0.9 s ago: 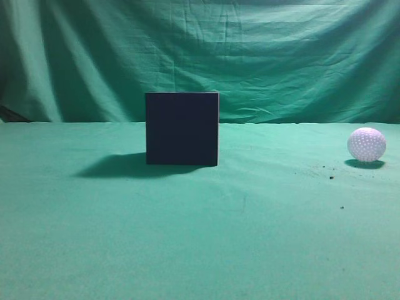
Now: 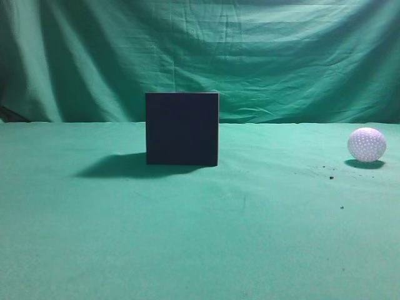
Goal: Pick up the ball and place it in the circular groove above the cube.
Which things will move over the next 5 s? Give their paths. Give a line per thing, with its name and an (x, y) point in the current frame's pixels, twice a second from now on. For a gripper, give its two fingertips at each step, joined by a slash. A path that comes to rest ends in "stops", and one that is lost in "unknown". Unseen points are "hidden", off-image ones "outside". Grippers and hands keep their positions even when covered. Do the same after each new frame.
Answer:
white dimpled ball: (367, 144) (367, 144) (367, 144) (367, 144) (367, 144) (364, 140) (350, 116) (211, 36) (191, 76) (188, 86) (186, 92)
robot's right gripper: outside outside outside outside (363, 114)/(384, 114) (337, 150)/(376, 148) (330, 129)/(352, 130) (187, 41)/(208, 46) (171, 86)/(191, 87) (160, 75)/(197, 77) outside

